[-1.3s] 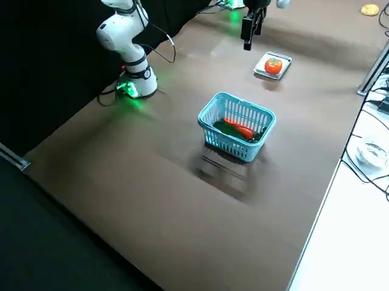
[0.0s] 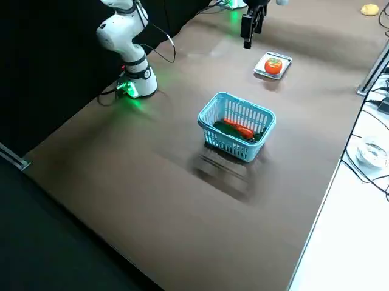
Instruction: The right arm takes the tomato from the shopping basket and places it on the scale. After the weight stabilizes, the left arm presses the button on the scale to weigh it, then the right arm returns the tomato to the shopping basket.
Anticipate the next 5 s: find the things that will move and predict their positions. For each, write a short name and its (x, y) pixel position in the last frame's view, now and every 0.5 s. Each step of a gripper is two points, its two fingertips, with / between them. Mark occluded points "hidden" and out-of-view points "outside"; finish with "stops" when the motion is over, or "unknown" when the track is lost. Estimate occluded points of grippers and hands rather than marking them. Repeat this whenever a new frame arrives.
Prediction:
robot's right gripper: (248, 47)/(257, 33) (248, 47)/(257, 33) (248, 47)/(257, 33) (248, 47)/(257, 33) (248, 47)/(257, 33) (247, 47)/(257, 33) (247, 47)/(257, 33) (252, 43)/(260, 29) (276, 35)/(279, 22) (279, 52)/(283, 37) (272, 58)/(278, 41)

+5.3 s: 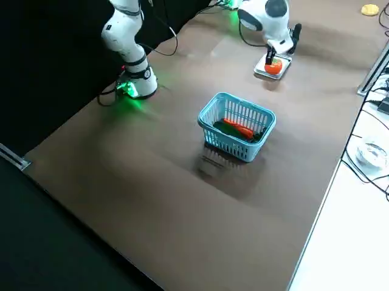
red tomato: (274, 66) (274, 66) (274, 66) (274, 66) (274, 66) (274, 66) (275, 66) (276, 67) (278, 69) (279, 73) (265, 98)
robot's right gripper: (270, 62)/(275, 44) (270, 74)/(274, 55) (270, 78)/(275, 61) (270, 77)/(275, 60) (271, 74)/(276, 57) (270, 74)/(276, 58) (271, 72)/(275, 60) (277, 67)/(281, 54) (281, 68)/(284, 53) (278, 80)/(281, 66) (262, 106)/(266, 93)

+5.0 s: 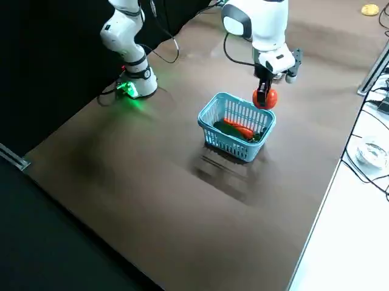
red tomato: (265, 98) (257, 110) (248, 121) (242, 131) (245, 134) (249, 136) stops
robot's right gripper: (262, 106)/(266, 93) (250, 126)/(255, 115) (241, 135)/(247, 124) (237, 135)/(243, 124) (241, 132)/(248, 117) (253, 102)/(261, 86) (247, 61)/(255, 43) (245, 55)/(254, 38) (244, 52)/(252, 37) stops

